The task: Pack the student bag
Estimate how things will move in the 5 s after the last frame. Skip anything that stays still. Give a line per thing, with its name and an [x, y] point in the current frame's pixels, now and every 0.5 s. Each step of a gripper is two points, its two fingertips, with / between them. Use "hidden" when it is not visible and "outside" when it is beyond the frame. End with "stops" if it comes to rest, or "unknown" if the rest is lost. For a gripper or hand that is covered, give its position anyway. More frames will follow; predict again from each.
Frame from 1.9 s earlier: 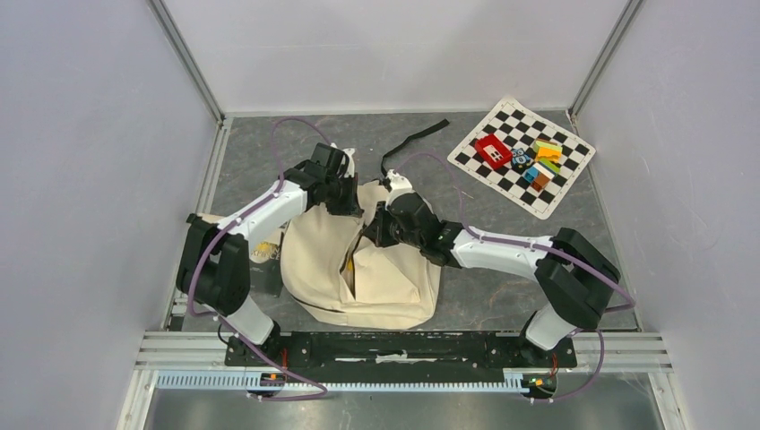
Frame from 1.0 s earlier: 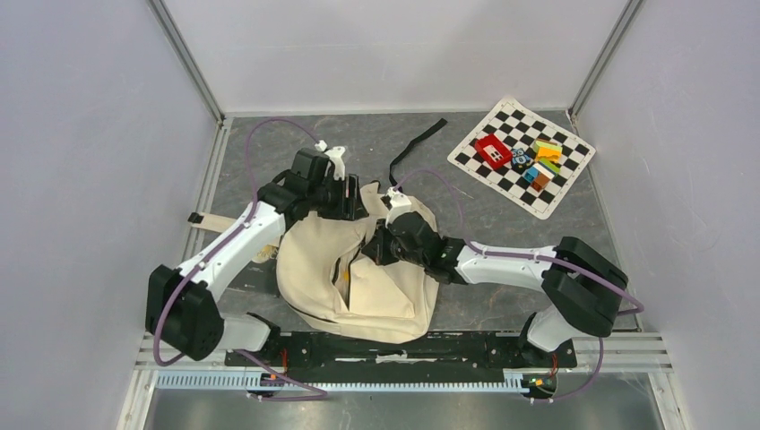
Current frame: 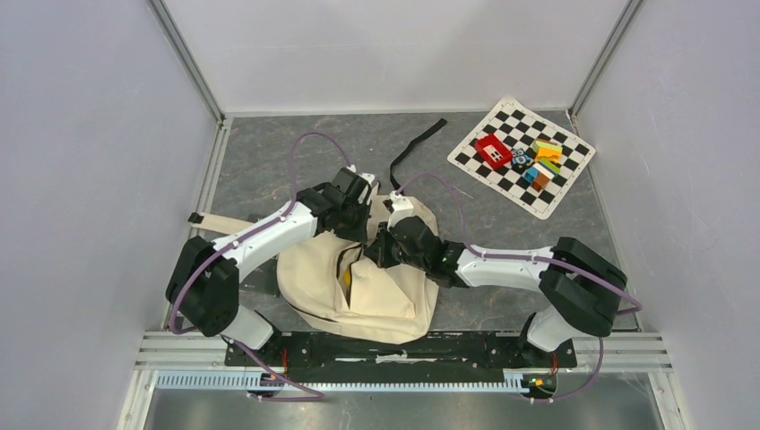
cream canvas backpack: [357, 268] [357, 268] [357, 265] [354, 252] [354, 246] [354, 238] [353, 236] [355, 237] [383, 208] [389, 202] [389, 202]
floral navy book: hidden hidden hidden hidden [336, 276] [336, 276] [336, 276] [336, 276] [352, 278] stops
robot's left gripper: [364, 238]/[364, 238] [362, 235]/[363, 235] [361, 225]/[362, 225] [353, 209]/[354, 209] [352, 205]/[353, 205] [348, 195]/[348, 195] [328, 194]/[358, 189] [289, 217]/[319, 207] [290, 225]/[319, 215] [308, 232]/[334, 220] [318, 219]/[334, 211]
robot's right gripper: [365, 252]/[365, 252] [353, 258]/[353, 258] [344, 278]/[344, 278] [349, 276]/[349, 276] [360, 289]/[360, 289] [369, 305]/[369, 305] [393, 262]/[418, 249] [432, 258]/[432, 258] [454, 168]/[466, 165] [442, 217]/[472, 213] [423, 250]/[448, 253]

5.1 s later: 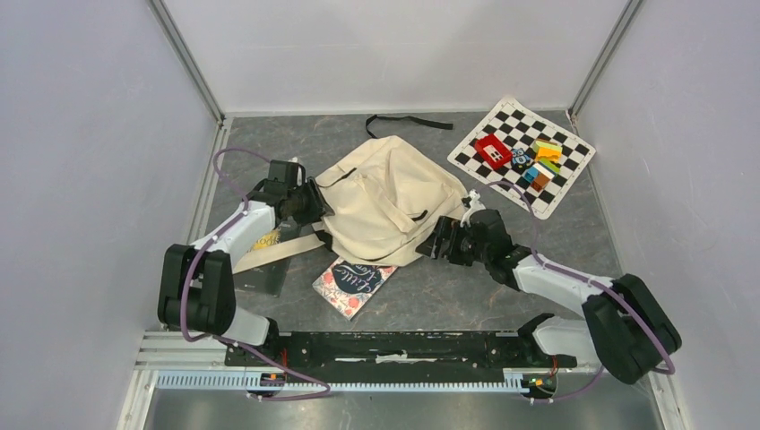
cream canvas backpack: [389, 202] [406, 202] [422, 213] [438, 236] [453, 258] stops
robot's left gripper: [323, 217]/[333, 212] [344, 193]/[344, 193] [409, 250]/[419, 251] [375, 259]/[405, 261] [376, 245]/[399, 239] [386, 251]/[386, 251] [384, 255]/[385, 255] [384, 255]/[384, 255] [384, 256]/[384, 256] [379, 257]/[384, 256] [357, 250]/[378, 246]
robot's right gripper: [417, 249]/[440, 254] [422, 207]/[422, 207] [451, 187]/[459, 188] [441, 240]/[465, 234] [423, 237]/[444, 233] [418, 215]/[430, 215] [412, 216]/[419, 216] [414, 218]/[414, 218] [392, 239]/[392, 239] [385, 241]/[385, 241] [396, 234]/[396, 234]

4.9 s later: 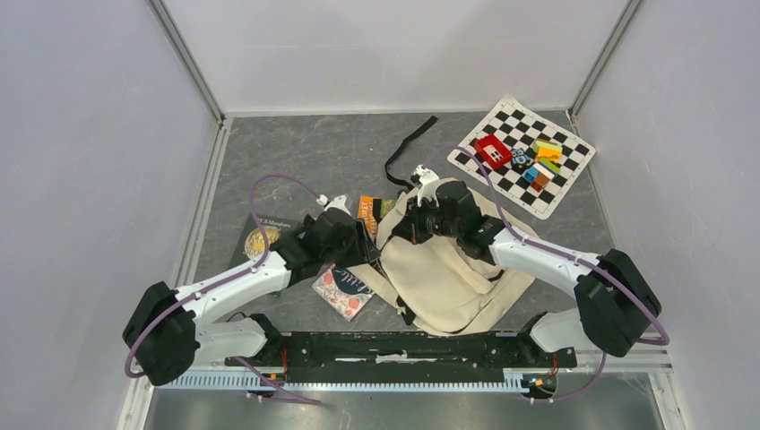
cream canvas backpack: [456, 260] [458, 260] [458, 260] [458, 259] [451, 253] [437, 240] [437, 240] [438, 240] [435, 234] [419, 216] [419, 217]
robot's left gripper: [362, 255]/[378, 252] [368, 230]/[394, 228] [382, 227]/[398, 229] [390, 230]/[390, 230] [379, 218]/[379, 218] [368, 195]/[370, 195] [342, 218]/[366, 213] [363, 263]/[381, 259] [377, 241]/[377, 241] [365, 190]/[365, 190] [339, 199]/[360, 194]
robot's right gripper: [393, 230]/[393, 230] [395, 242]/[395, 242] [392, 244]/[392, 244] [387, 251]/[387, 251] [379, 269]/[379, 269] [381, 288]/[381, 288] [380, 284]/[380, 284] [373, 283]/[373, 283] [376, 282]/[376, 282] stops

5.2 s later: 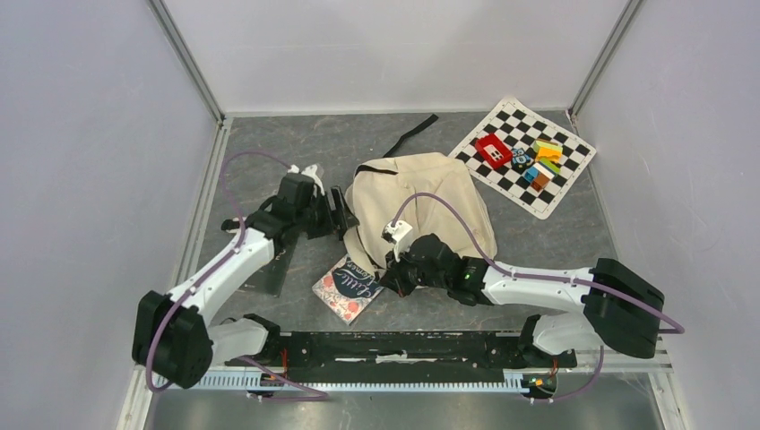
cream canvas backpack: [419, 217] [420, 208] [413, 180] [391, 182] [391, 187] [396, 203] [395, 205] [395, 205] [397, 206] [406, 209] [411, 210]
robot's left gripper: [335, 228]/[358, 222] [372, 240]/[374, 240] [398, 153]/[398, 153] [379, 162]/[379, 162] [364, 188]/[364, 188] [316, 202]/[346, 198] [276, 202]/[306, 191] [272, 201]/[302, 189] [272, 201]/[302, 190] [302, 202]/[330, 194] [334, 221]/[358, 216]
robot's right gripper: [379, 282]/[379, 282] [378, 280]/[378, 280] [380, 206]/[380, 206] [410, 205]/[410, 205] [418, 224]/[418, 224] [408, 249]/[430, 236] [350, 248]/[372, 226] [339, 232]/[357, 217] [354, 212]/[359, 209] [421, 204]/[421, 204] [447, 223]/[447, 223]

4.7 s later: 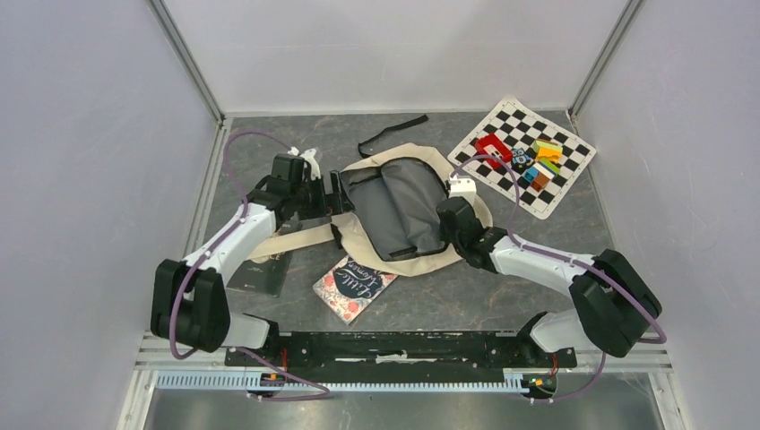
cream canvas backpack: [411, 210] [412, 210] [414, 193] stops
floral navy book: [357, 279] [357, 279] [359, 279] [359, 279] [359, 279] [371, 290] [383, 299] [389, 293] [391, 287] [392, 278] [392, 267]
robot's left gripper: [326, 212]/[352, 207] [353, 213]/[355, 212] [355, 179]/[372, 174] [316, 205]/[345, 198] [327, 260]/[353, 253] [346, 272]/[373, 269] [359, 292]/[386, 288] [368, 290]/[386, 286] [373, 286]/[373, 286] [375, 270]/[375, 270] [373, 261]/[373, 261]
robot's right gripper: [448, 222]/[448, 222] [446, 221]/[446, 221] [447, 201]/[453, 201] [444, 194]/[475, 189] [434, 243]/[461, 238] [422, 287]/[443, 285] [410, 295]/[428, 294] [402, 290]/[416, 290] [399, 288]/[414, 288] [399, 278]/[420, 274] [392, 272]/[411, 266]

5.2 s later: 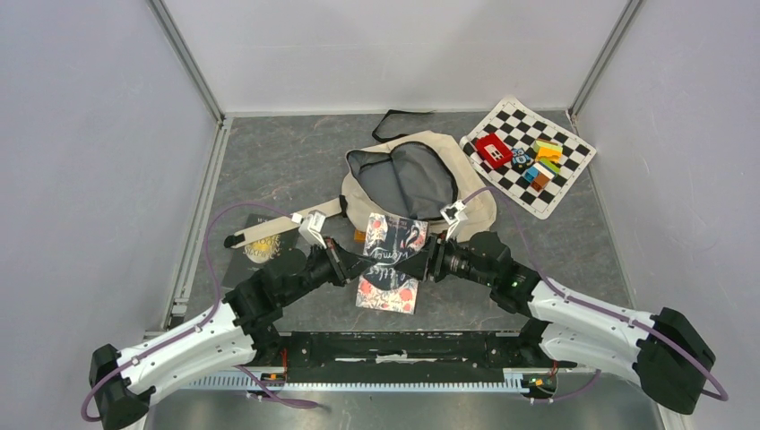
cream canvas backpack: [417, 190] [417, 192] [417, 192] [417, 192] [417, 192] [417, 192] [418, 192] [420, 192] [427, 187] [435, 180] [435, 179]
floral navy book: [392, 264] [391, 240] [385, 245] [379, 250] [372, 226] [372, 194] [386, 183] [384, 185] [380, 182] [394, 179] [406, 175]
robot's left gripper: [374, 258]/[374, 258] [362, 244]/[381, 247] [362, 241]/[381, 253] [379, 255]/[382, 259] [376, 238]/[382, 239] [370, 203]/[376, 201] [383, 196]/[390, 193] [381, 197]/[388, 195] [372, 197]/[378, 194] [393, 188]/[398, 183] [419, 181]/[423, 176]
robot's right gripper: [395, 266]/[404, 263] [396, 245]/[400, 241] [389, 246]/[391, 240] [388, 247]/[390, 240] [409, 201]/[437, 188] [438, 190]/[467, 186] [440, 187]/[460, 183] [455, 182]/[455, 182] [457, 146]/[457, 146] [455, 135]/[455, 135] [447, 132]/[447, 132]

